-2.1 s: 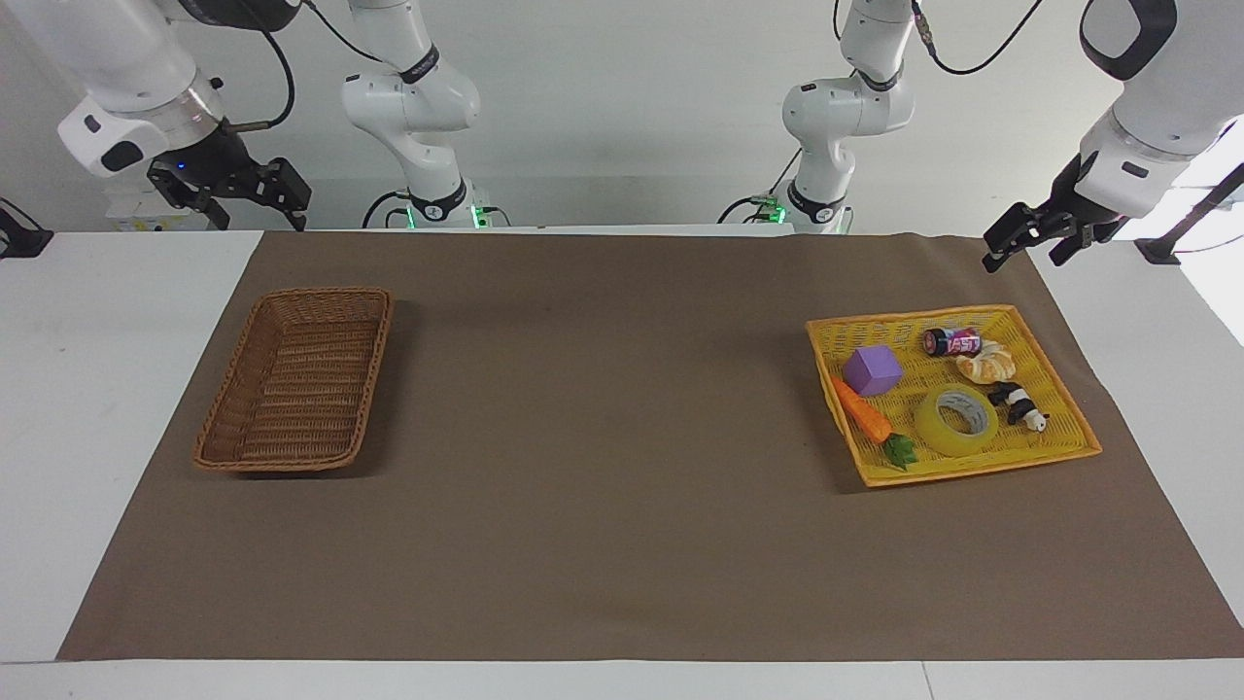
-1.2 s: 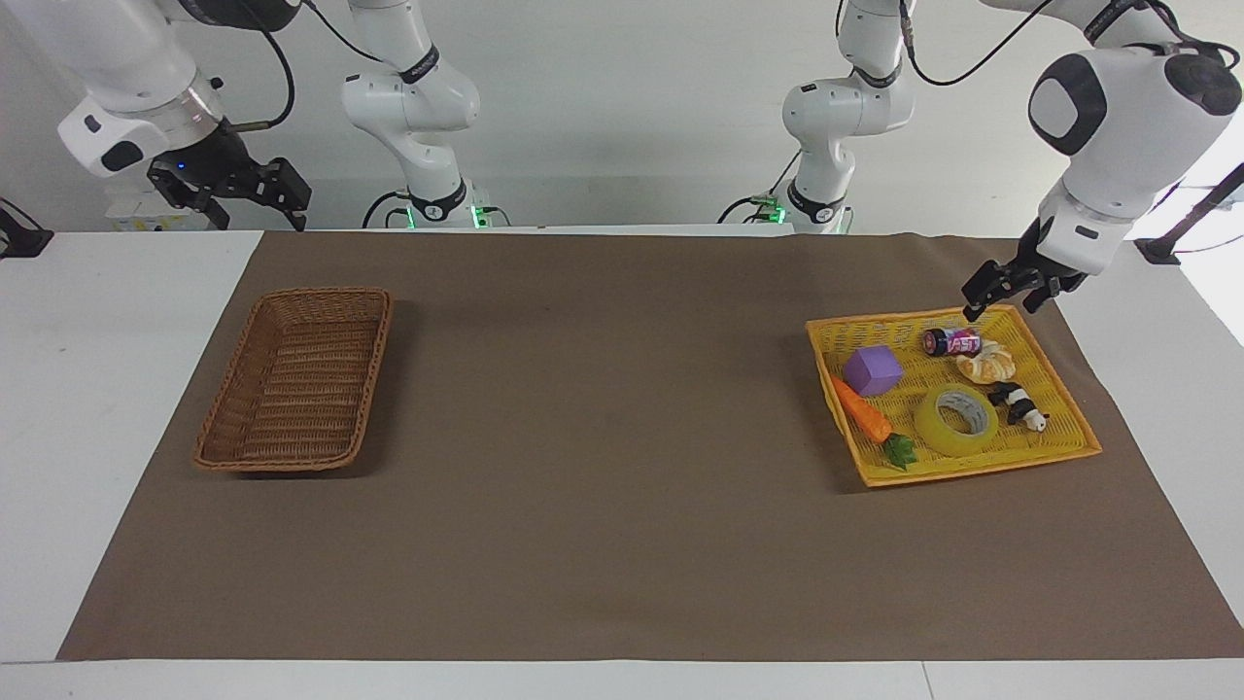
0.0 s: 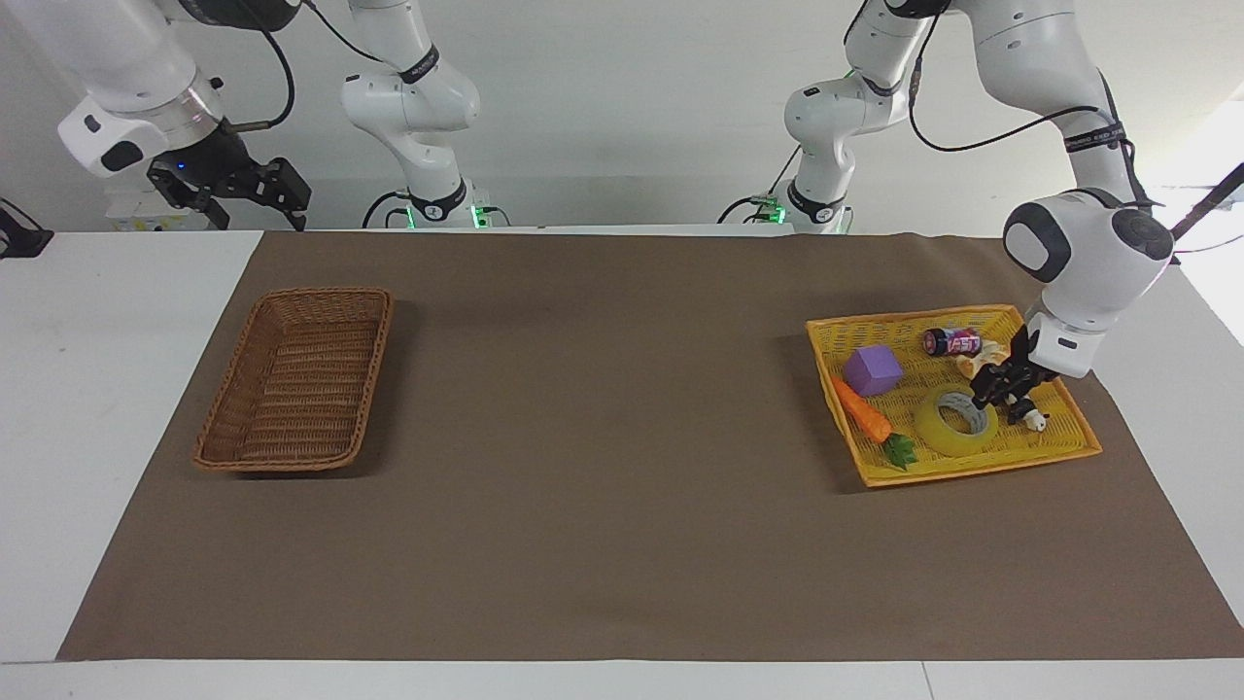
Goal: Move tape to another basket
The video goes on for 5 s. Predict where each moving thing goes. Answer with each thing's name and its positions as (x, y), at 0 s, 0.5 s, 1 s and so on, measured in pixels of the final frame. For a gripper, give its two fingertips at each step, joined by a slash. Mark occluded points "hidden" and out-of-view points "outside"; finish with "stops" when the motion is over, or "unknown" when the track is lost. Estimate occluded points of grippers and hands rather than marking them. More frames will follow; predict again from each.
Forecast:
yellow tape roll: (956, 418) (956, 418) (957, 418) (962, 410) (875, 391) (727, 364) (698, 351) (700, 347) stops
robot's left gripper: (980, 405)/(1017, 396) (967, 412)/(1003, 405) (964, 421)/(982, 417) (986, 418)/(997, 416) (880, 401)/(892, 399) (719, 361)/(731, 359) (716, 359)/(729, 358) (717, 356)/(729, 355) stops
robot's right gripper: (228, 224)/(299, 225) (228, 224)/(299, 226) (228, 224)/(299, 226) (228, 224)/(299, 225) (228, 224)/(299, 225) (228, 231)/(298, 226) (397, 315)/(438, 288) (552, 362)/(586, 337) (630, 349)/(661, 327) (647, 346)/(677, 326) (661, 343)/(679, 331)

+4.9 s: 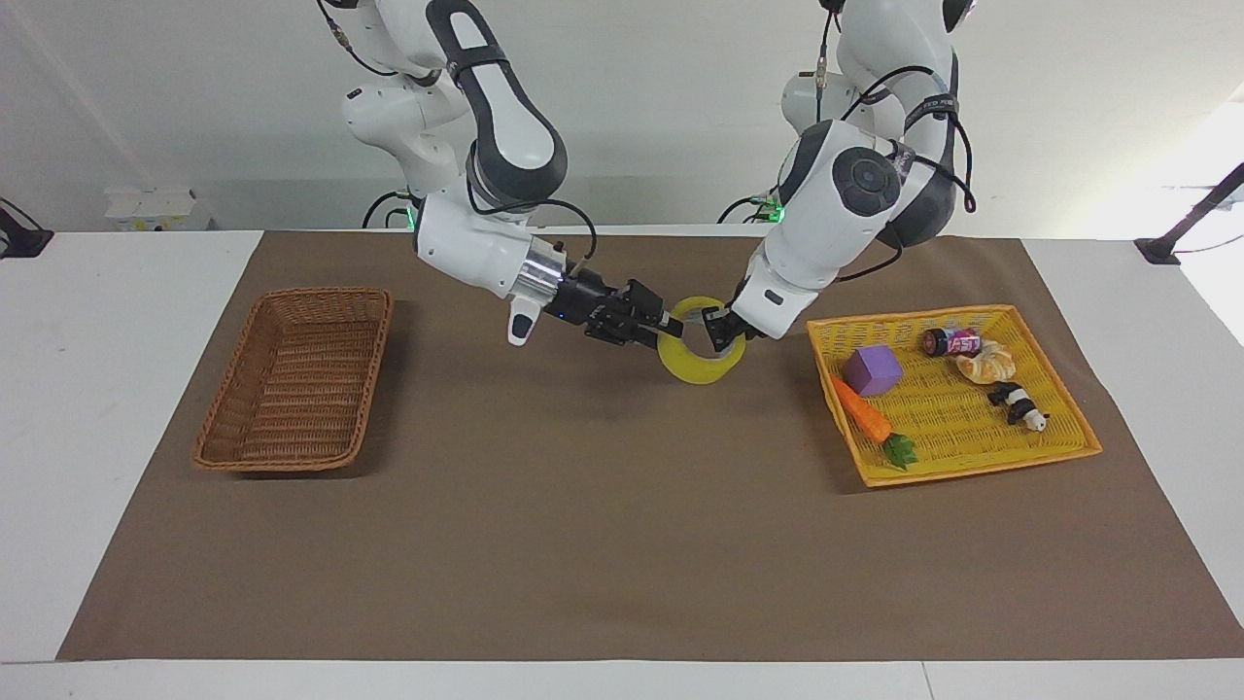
yellow tape roll: (702, 340) (702, 338) (695, 344) (581, 357) (371, 341) (292, 352) (318, 358) (298, 371) stops
robot's left gripper: (718, 348)/(731, 346) (718, 347)/(732, 345) (777, 311)/(830, 305) (992, 313)/(1048, 305) (1019, 313)/(1078, 301) (1027, 306)/(1085, 294) (1018, 284)/(1079, 274) (1015, 280)/(1078, 271) (1004, 284)/(1065, 274) stops
robot's right gripper: (661, 343)/(679, 331) (662, 342)/(680, 331) (658, 345)/(676, 333) (545, 362)/(567, 347) (314, 351)/(330, 334) (259, 357)/(270, 344) (286, 364)/(299, 350) (245, 367)/(283, 338) (202, 310)/(265, 292) (212, 231)/(284, 228) (202, 239)/(274, 238)

